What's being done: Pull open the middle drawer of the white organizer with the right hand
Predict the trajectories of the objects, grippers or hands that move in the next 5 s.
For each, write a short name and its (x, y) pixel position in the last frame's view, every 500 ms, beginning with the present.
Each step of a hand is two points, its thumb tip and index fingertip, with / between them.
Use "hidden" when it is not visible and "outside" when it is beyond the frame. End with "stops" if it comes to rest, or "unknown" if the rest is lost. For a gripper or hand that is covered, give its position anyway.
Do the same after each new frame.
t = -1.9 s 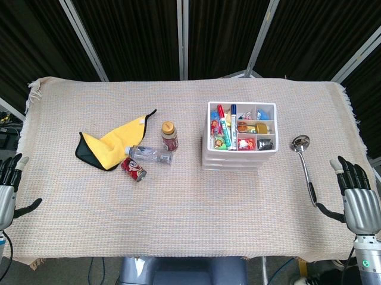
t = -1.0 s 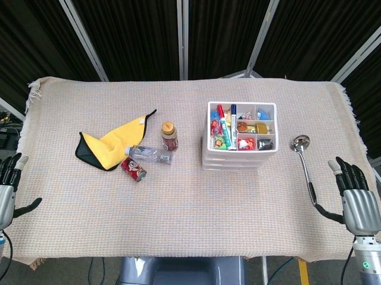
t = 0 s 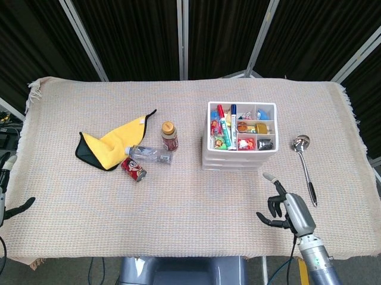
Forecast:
clear plastic drawer: (236, 151) (236, 151) (236, 151) (236, 151) (236, 151) (236, 151) (234, 152) (233, 153) (233, 156) stops
right robot hand: (257, 213)/(264, 174) (238, 201)/(247, 166) (231, 191)/(242, 161) (228, 188)/(238, 160) (222, 185)/(232, 159) (219, 183)/(229, 159) (217, 182)/(227, 160) (216, 186)/(227, 164) (216, 192)/(225, 169) (217, 201)/(225, 172) (221, 206)/(229, 173)

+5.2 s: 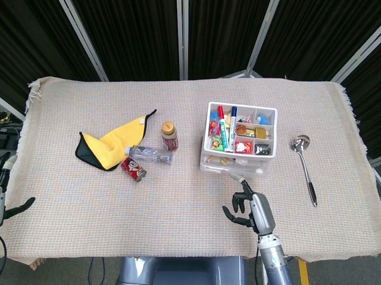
clear plastic drawer: (235, 159) (235, 159) (235, 160) (235, 164) (236, 170) (235, 176) stops
small white trinket with black loop: (240, 160) (240, 160) (240, 161) (240, 164) (240, 170) (239, 177) (238, 179) stops
right robot hand: (223, 207)/(231, 174) (243, 189)/(254, 164) (247, 189)/(256, 168) (248, 188)/(256, 172) (249, 196)/(257, 180) (249, 204)/(256, 188) (245, 210)/(252, 189) (243, 214)/(248, 183) (246, 210)/(253, 175) (248, 198)/(250, 173) (244, 191)/(244, 170)

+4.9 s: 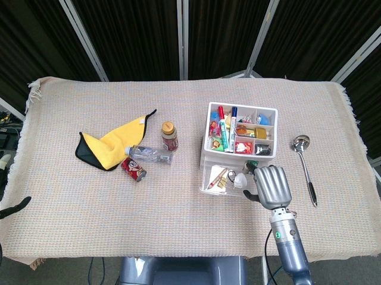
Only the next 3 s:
small white trinket with black loop: (239, 180) (239, 180) (238, 178) (238, 177) (246, 174) (275, 169) (284, 176)
right robot hand: (244, 191)/(245, 170) (241, 190)/(240, 170) (238, 187)/(235, 173) (238, 183)/(235, 174) (246, 179)/(244, 171) (280, 174)/(281, 164) (304, 175)/(308, 157)

